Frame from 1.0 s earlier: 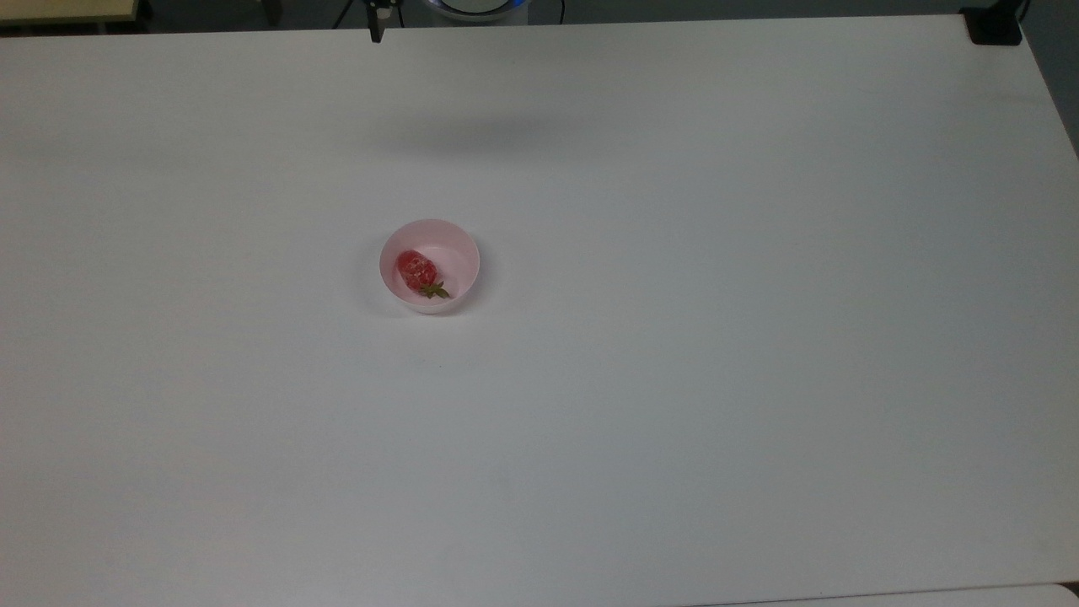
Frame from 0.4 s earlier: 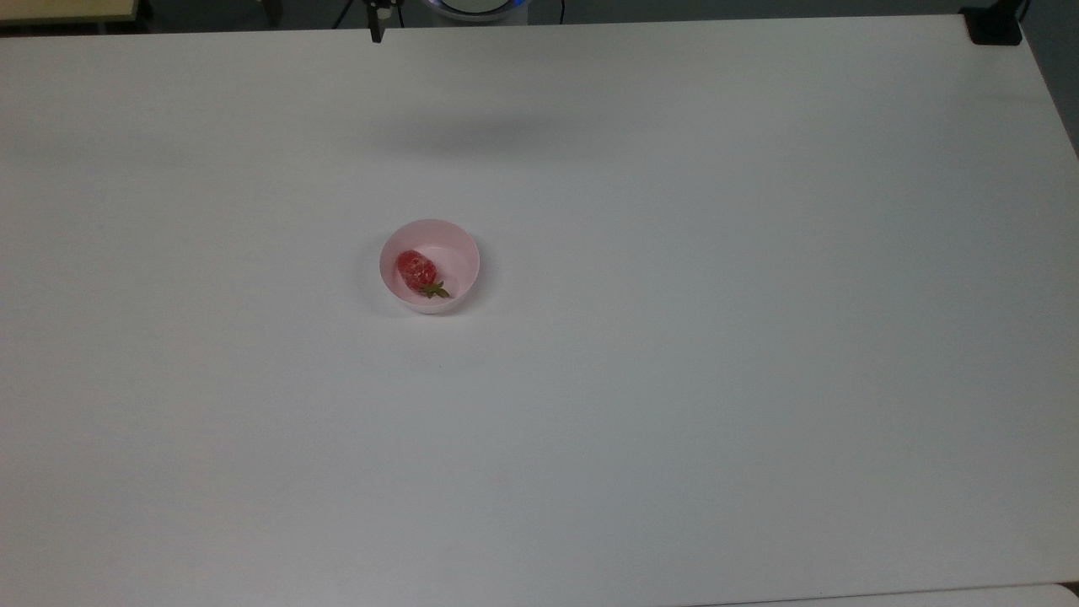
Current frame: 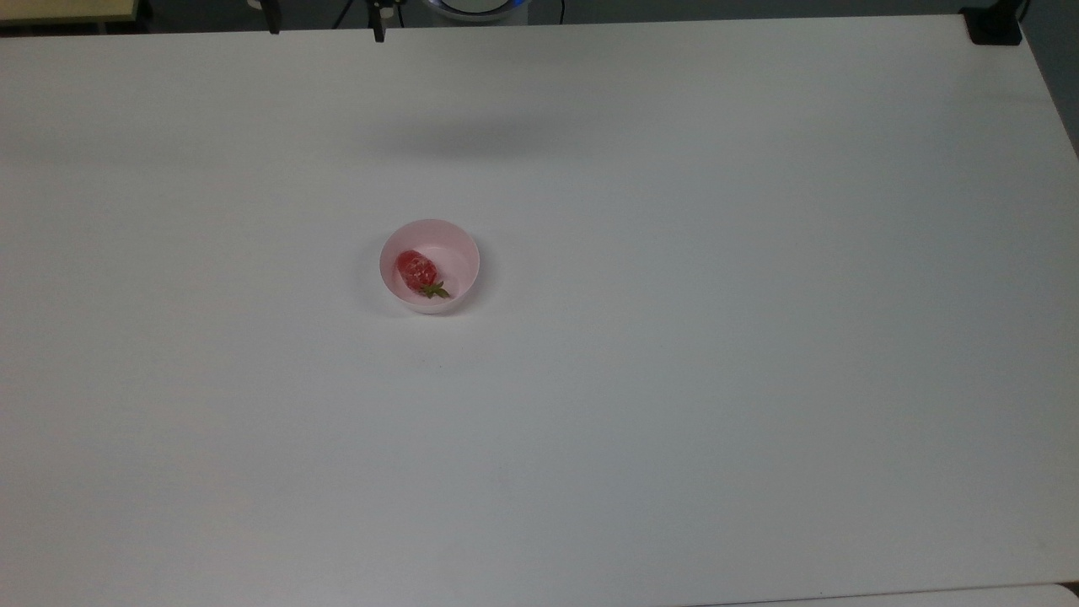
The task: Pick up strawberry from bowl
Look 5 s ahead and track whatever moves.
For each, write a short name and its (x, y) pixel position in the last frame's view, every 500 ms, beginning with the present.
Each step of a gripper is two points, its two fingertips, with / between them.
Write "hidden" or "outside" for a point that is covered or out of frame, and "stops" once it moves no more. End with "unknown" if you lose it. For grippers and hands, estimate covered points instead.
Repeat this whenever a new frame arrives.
red strawberry: (420, 273) (420, 273) (420, 273) (420, 273) (424, 275) (435, 280) (430, 268) (423, 260) (413, 250) (372, 222) (293, 209)
gripper: (281, 32)/(374, 39) (300, 86)/(387, 90) (351, 211)/(420, 217) (394, 254)/(452, 263) (403, 273)/(460, 282) (417, 282)/(454, 288) (414, 278)/(448, 284) (406, 269)/(442, 276) (403, 261)/(438, 267) (362, 233)/(399, 236) (273, 218)/(308, 218)

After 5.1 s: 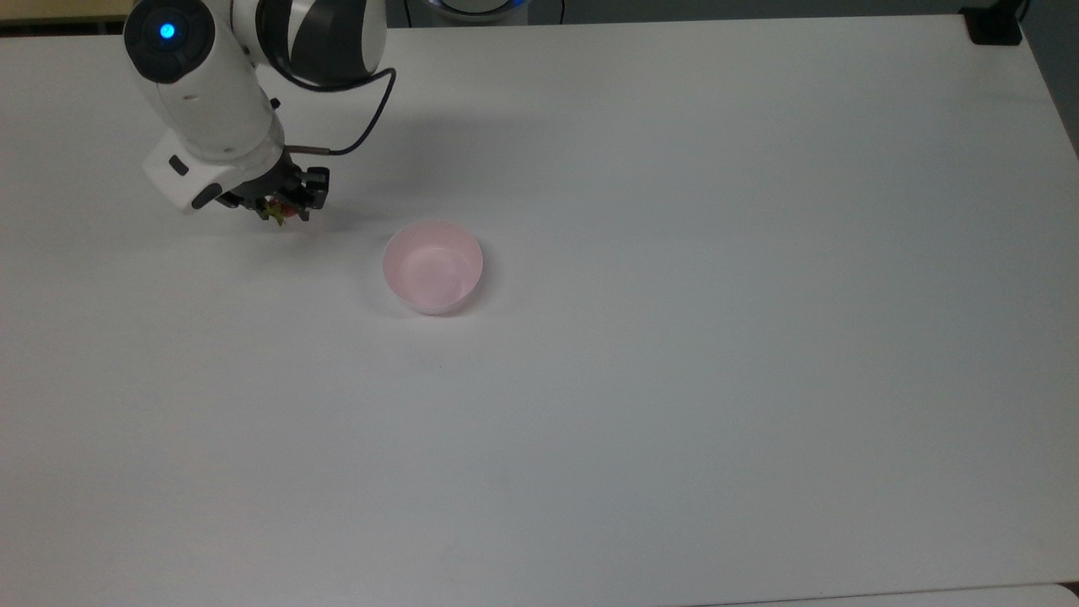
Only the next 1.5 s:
gripper: (270, 220)/(305, 220) (266, 241)/(310, 242) (231, 219)/(306, 227) (288, 105)/(372, 120)

